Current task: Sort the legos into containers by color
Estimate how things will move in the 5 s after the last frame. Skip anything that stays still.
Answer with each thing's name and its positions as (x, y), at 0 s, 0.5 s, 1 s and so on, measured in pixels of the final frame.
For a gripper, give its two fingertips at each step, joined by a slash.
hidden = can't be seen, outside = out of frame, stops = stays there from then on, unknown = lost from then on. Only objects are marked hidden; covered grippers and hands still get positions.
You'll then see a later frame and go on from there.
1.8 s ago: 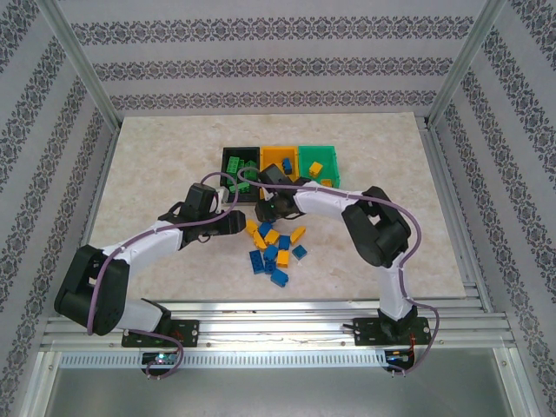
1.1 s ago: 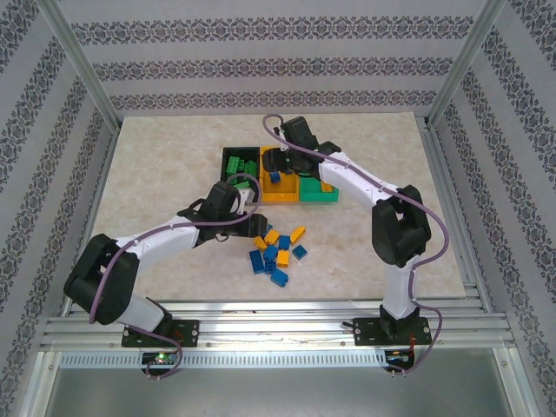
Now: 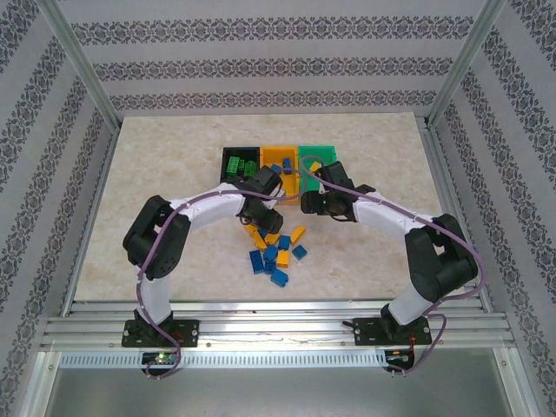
blue lego brick: (263, 231) (262, 232) (264, 224) (279, 173) hidden (280, 180) stops
robot's left gripper: (263, 222)/(275, 228) (263, 224)/(270, 228) (265, 214)/(272, 217) (277, 162)/(285, 167) (269, 169)/(283, 176) (255, 186)/(270, 191) (248, 197)/(264, 201) (248, 198)/(264, 202) (247, 201)/(262, 204) (245, 211)/(260, 212) (236, 210)/(252, 212)
robot's right gripper: (306, 203)/(322, 204) (305, 204)/(321, 204) (306, 205)/(321, 205) (312, 212)/(328, 212) (305, 241)/(321, 239) (295, 255)/(310, 251) (292, 257)/(306, 252) (297, 255)/(305, 252) (294, 240)/(301, 237) (289, 186)/(296, 186) (274, 165)/(288, 166)

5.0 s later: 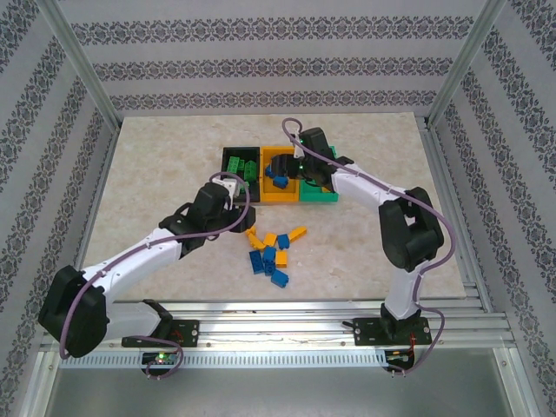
long yellow lego piece: (297, 234) (297, 234) (297, 234) (298, 234) (304, 237) (310, 238) (310, 239) (310, 239) hidden (312, 184) (312, 185)
robot's left gripper: (236, 210)/(252, 212) (239, 219)/(255, 221) (248, 224)/(263, 225) (249, 225)/(264, 227) (240, 222)/(255, 224) (237, 218)/(252, 217) (235, 223)/(249, 220) (233, 223)/(248, 220) (237, 229)/(251, 226) (241, 225)/(256, 222) (242, 226)/(258, 224)
robot's right gripper: (274, 166)/(288, 167) (285, 185)/(300, 185) (286, 202)/(301, 202) (271, 226)/(285, 224) (283, 231)/(297, 230) (314, 226)/(329, 228) (301, 239)/(318, 241) (306, 238)/(316, 239) (307, 215)/(312, 216) (313, 162)/(325, 165) (317, 191)/(330, 193)

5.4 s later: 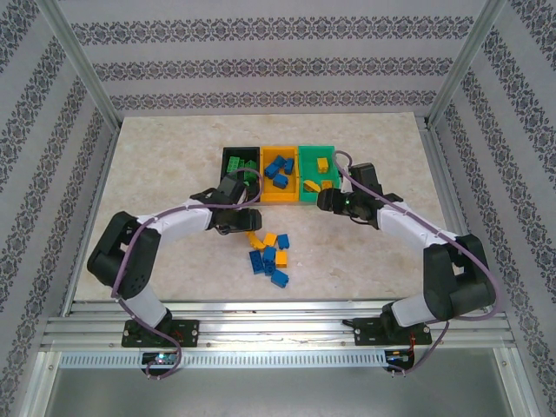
yellow lego brick: (250, 230) hidden hidden hidden (315, 177) stops
yellow lego brick: (270, 239) (270, 239) (270, 239) (270, 239) (270, 239) (270, 239) (270, 239) (267, 237) (263, 235) (259, 233) (259, 233)
robot's left gripper: (239, 226)/(257, 224) (246, 228)/(256, 228) (253, 211)/(263, 212) (299, 167)/(309, 169) (310, 159)/(325, 163) (288, 175)/(304, 179) (250, 198)/(266, 198) (239, 199)/(255, 198) (240, 200)/(255, 198) (241, 202)/(256, 201) (240, 206)/(255, 204)
robot's right gripper: (320, 200)/(333, 202) (321, 204)/(334, 207) (322, 207)/(335, 209) (330, 225)/(343, 227) (323, 234)/(336, 236) (298, 239)/(311, 239) (281, 240)/(295, 238) (269, 241)/(284, 237) (281, 244)/(295, 239) (273, 244)/(287, 239) (279, 242)/(286, 239)

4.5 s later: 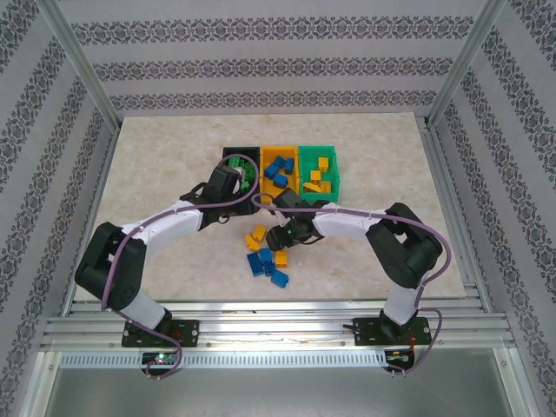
yellow lego brick: (259, 233) (259, 233) (259, 233) (259, 234) (259, 235) (261, 235) (269, 226) hidden hidden (312, 163) (312, 163)
robot's left gripper: (241, 202)/(256, 201) (240, 206)/(255, 204) (243, 207)/(258, 206) (250, 216)/(265, 216) (254, 226)/(269, 228) (258, 231)/(269, 234) (267, 221)/(274, 223) (289, 188)/(296, 190) (306, 155)/(316, 159) (293, 170)/(307, 176) (256, 195)/(271, 198)
robot's right gripper: (273, 244)/(287, 239) (279, 241)/(286, 239) (279, 212)/(283, 211) (276, 173)/(287, 173) (290, 204)/(303, 204) (295, 207)/(308, 207) (308, 209)/(321, 209) (334, 216)/(349, 218) (335, 222)/(349, 225) (324, 237)/(338, 239) (296, 254)/(309, 251)

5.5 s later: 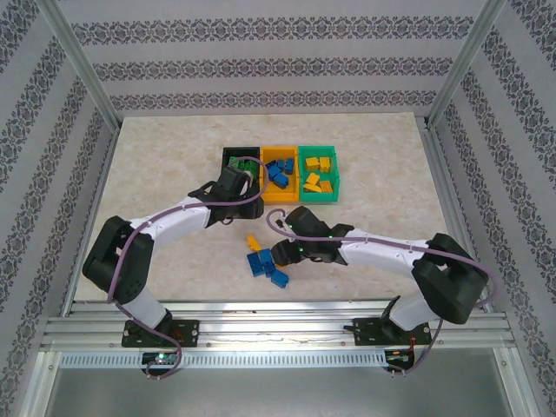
yellow lego brick: (281, 259) (283, 260) (285, 260) (307, 223) (321, 176) (313, 171) stops
long yellow lego piece: (254, 242) (254, 242) (254, 242) (254, 242) (254, 242) (254, 243) (257, 243) (261, 243) (265, 240) (275, 226) (300, 187)
robot's left gripper: (244, 206)/(258, 207) (245, 207)/(260, 207) (247, 208)/(261, 208) (248, 208)/(262, 208) (246, 218)/(260, 218) (243, 229)/(257, 228) (248, 240)/(262, 240) (254, 240)/(266, 240) (262, 234)/(268, 234) (268, 226)/(272, 226) (300, 175)/(304, 175)
robot's right gripper: (275, 254)/(289, 248) (273, 255)/(287, 250) (273, 257)/(283, 252) (302, 221)/(313, 220) (317, 164)/(327, 166) (308, 154)/(321, 156) (312, 192)/(326, 193) (316, 207)/(331, 208) (323, 213)/(338, 213) (327, 216)/(342, 216) (331, 222)/(345, 223)

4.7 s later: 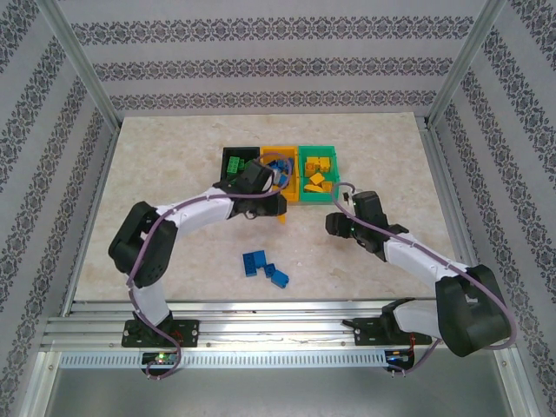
long yellow lego piece: (281, 215) (312, 169) (322, 178) stops
robot's left gripper: (279, 208)/(283, 208) (309, 162)/(313, 162) (310, 162)/(323, 163) (259, 191)/(274, 192) (235, 216)/(249, 215) (232, 223)/(246, 221) (230, 230)/(243, 226) (234, 230)/(247, 226) stops
robot's right gripper: (330, 220)/(345, 220) (330, 224)/(345, 225) (317, 233)/(331, 233) (307, 242)/(322, 242) (277, 240)/(291, 236) (263, 249)/(277, 243) (264, 263)/(278, 255) (263, 274)/(277, 266) (263, 273)/(276, 265) (266, 271)/(273, 266) (274, 254)/(282, 252)

